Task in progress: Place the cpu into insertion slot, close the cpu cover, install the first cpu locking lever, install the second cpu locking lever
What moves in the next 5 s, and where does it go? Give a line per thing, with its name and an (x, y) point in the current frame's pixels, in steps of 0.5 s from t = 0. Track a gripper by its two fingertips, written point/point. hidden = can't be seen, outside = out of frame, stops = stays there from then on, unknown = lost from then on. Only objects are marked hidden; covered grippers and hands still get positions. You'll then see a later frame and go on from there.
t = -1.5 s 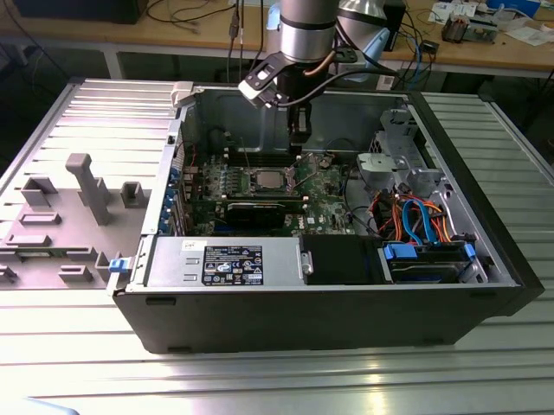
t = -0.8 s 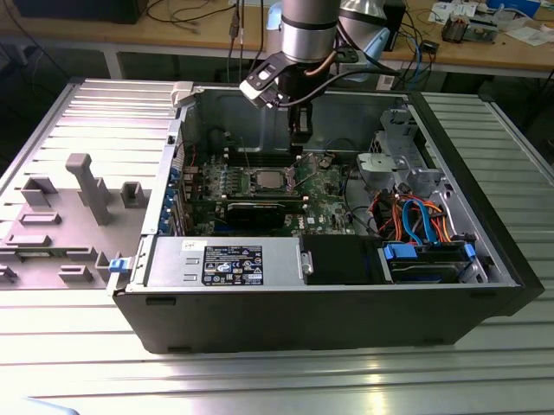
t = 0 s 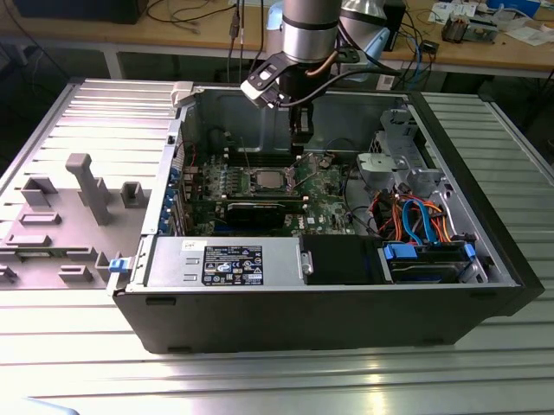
gripper: (295, 163)/(295, 162) (295, 163)/(295, 162) (302, 163)/(302, 163) (307, 164)/(307, 163) (308, 164)/(308, 163) (308, 164)/(308, 163) (309, 164)/(309, 163) (317, 164)/(317, 164) (323, 165)/(323, 165) (326, 168)/(326, 168) (325, 172)/(325, 171)

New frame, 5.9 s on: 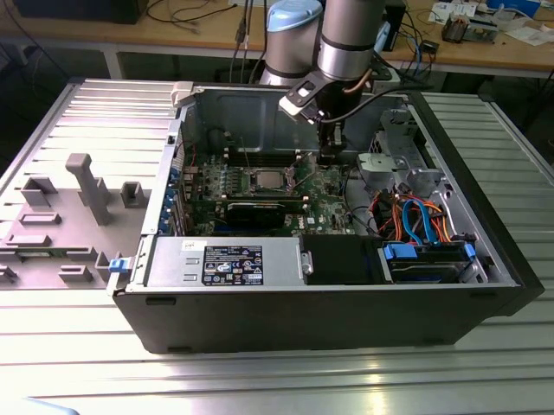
gripper: (323, 173)/(323, 173) (321, 173)/(321, 173) (320, 173)/(320, 173) (320, 173)/(320, 173) (319, 173)/(319, 173) (317, 173)/(317, 173) (317, 173)/(317, 173) (316, 173)/(316, 173) (315, 173)/(315, 173) (312, 173)/(312, 173) (310, 173)/(310, 173)

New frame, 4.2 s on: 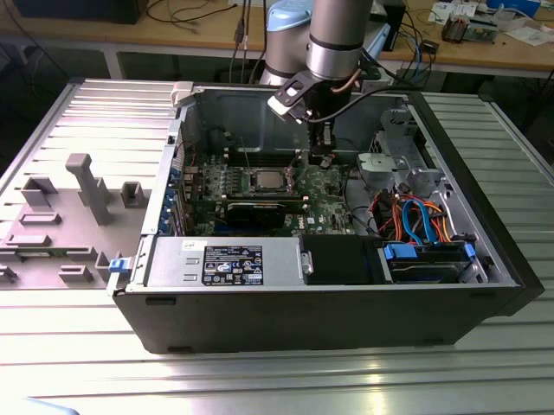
gripper: (314, 173)/(314, 173) (311, 173)/(311, 173) (310, 173)/(310, 173) (308, 173)/(308, 173) (307, 173)/(307, 173) (306, 173)/(306, 173) (305, 173)/(305, 173) stops

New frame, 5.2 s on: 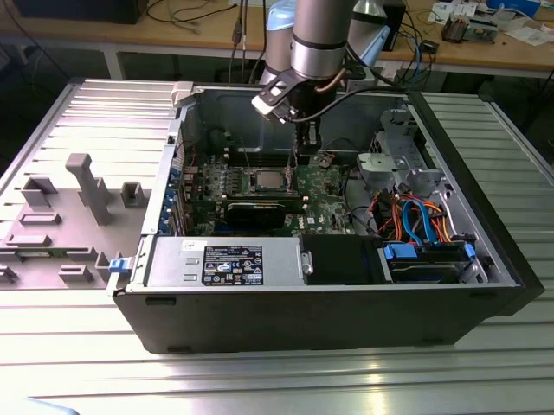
metal CPU socket cover: (291, 165) (290, 165) (288, 166) (283, 169) (279, 173) (274, 176) (270, 178) stops
gripper: (301, 173)/(301, 172) (300, 173)/(300, 172) (299, 173)/(299, 172) (298, 173)/(298, 172) (297, 173)/(297, 172) (296, 173)/(296, 172) (295, 173)/(295, 172) (294, 173)/(294, 172) (293, 173)/(293, 172) stops

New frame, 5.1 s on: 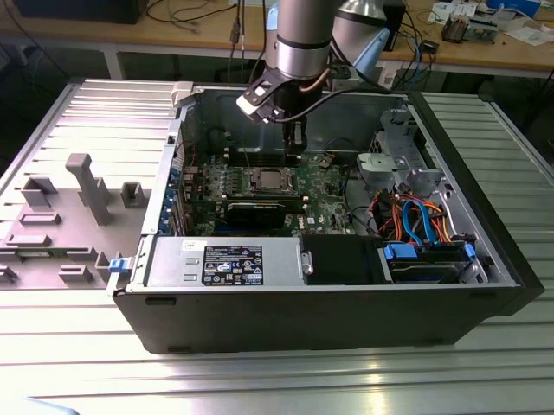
gripper: (288, 173)/(288, 172) (283, 173)/(283, 173) (279, 173)/(279, 172) (277, 173)/(277, 173) (277, 173)/(277, 173) (277, 173)/(277, 173) (276, 173)/(276, 173) (272, 173)/(272, 173) (269, 174)/(269, 173) (267, 175)/(267, 175) (261, 179)/(261, 179)

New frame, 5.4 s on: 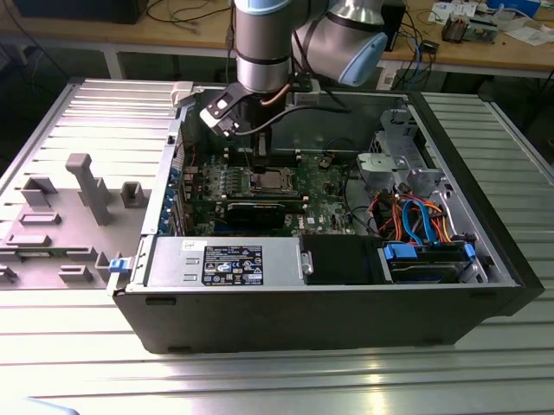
gripper: (257, 182)/(257, 182) (256, 185)/(256, 184) (255, 189)/(255, 189) (255, 187)/(255, 187) (260, 187)/(260, 186) (267, 187)/(267, 187) (269, 187)/(269, 187) (270, 187)/(270, 187) (271, 187)/(271, 187) (271, 185)/(271, 185) (271, 183)/(271, 183)

